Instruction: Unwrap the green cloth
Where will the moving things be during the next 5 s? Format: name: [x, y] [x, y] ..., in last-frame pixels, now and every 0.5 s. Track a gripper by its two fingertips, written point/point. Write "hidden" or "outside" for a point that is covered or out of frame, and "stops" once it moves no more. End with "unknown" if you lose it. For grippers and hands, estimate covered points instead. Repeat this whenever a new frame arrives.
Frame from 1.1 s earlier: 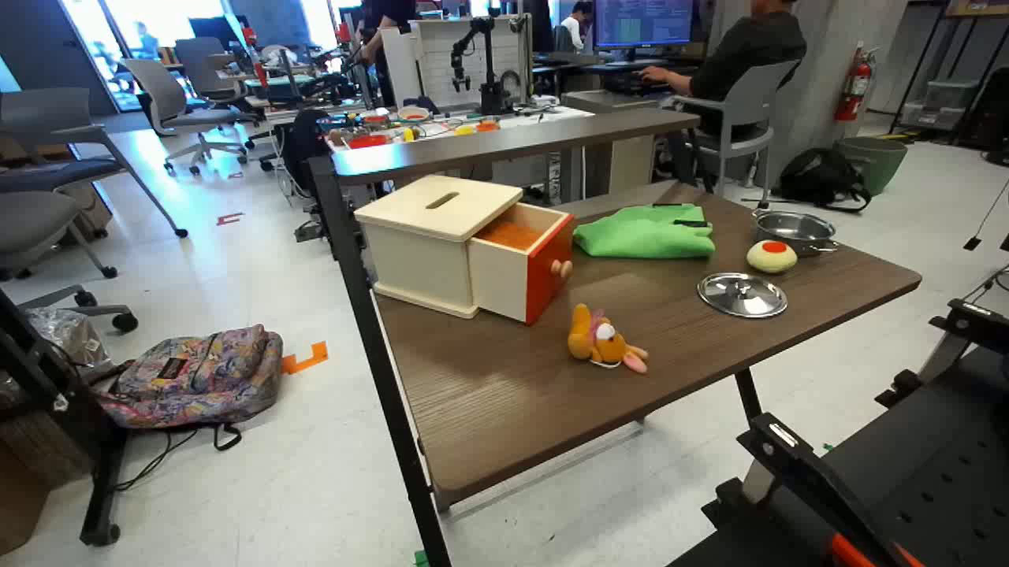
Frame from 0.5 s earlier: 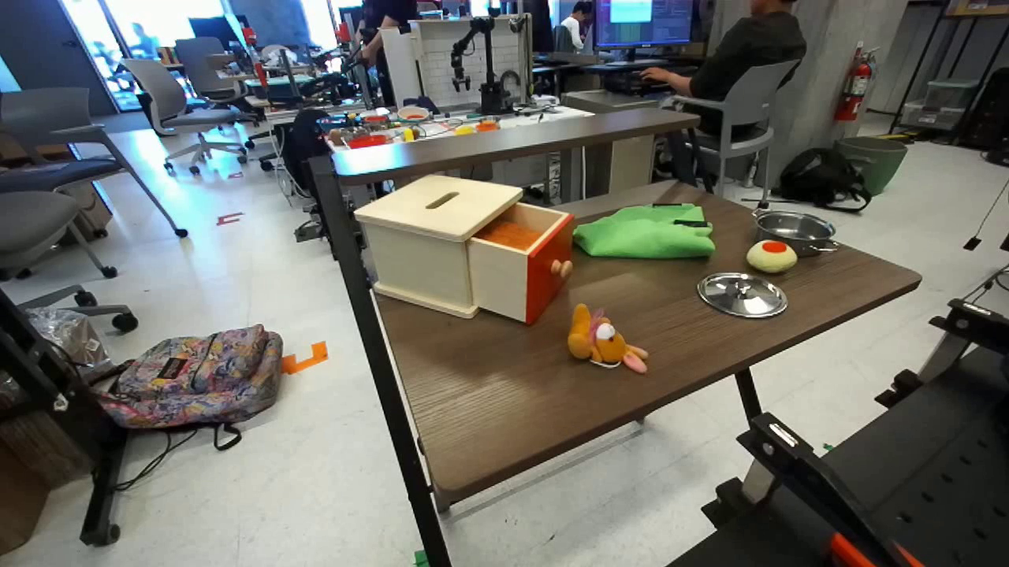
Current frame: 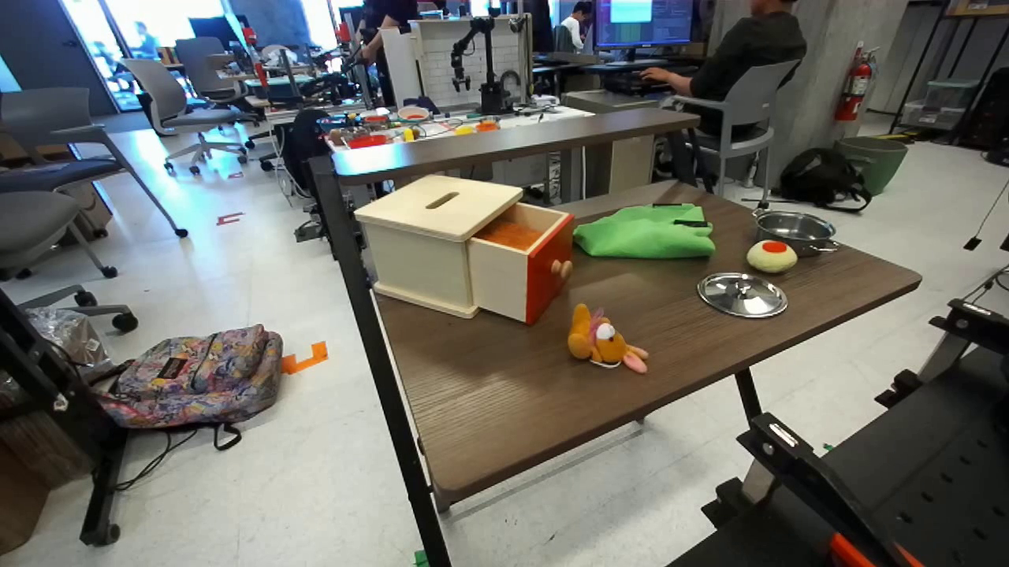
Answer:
gripper: outside outside [787, 47]/[702, 54] [783, 49]/[700, 58] [782, 53]/[700, 61] [745, 83]/[677, 93] [729, 136]/[671, 149] [730, 170]/[678, 188] [735, 185]/[689, 206] [734, 188]/[691, 211] [721, 191]/[683, 214]

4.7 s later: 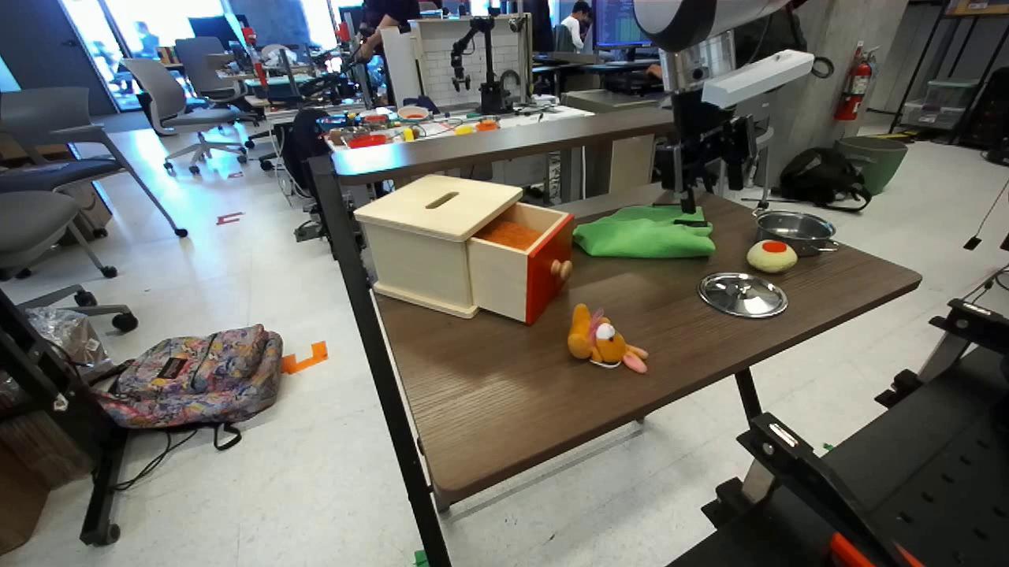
green cloth: [646, 233] [646, 233] [646, 233] [650, 232] [653, 228] [656, 224] [657, 222] [655, 227] [653, 232] [660, 233] [669, 238]
gripper: [734, 189]/[692, 212] [714, 193]/[678, 216] [708, 201]/[674, 225] [699, 217]/[684, 228] [694, 222]/[693, 223] [691, 206]/[689, 207] [698, 187]/[696, 188] [690, 216]/[690, 218] [695, 223]/[695, 225] [716, 234]/[717, 236] [739, 247]/[740, 248]

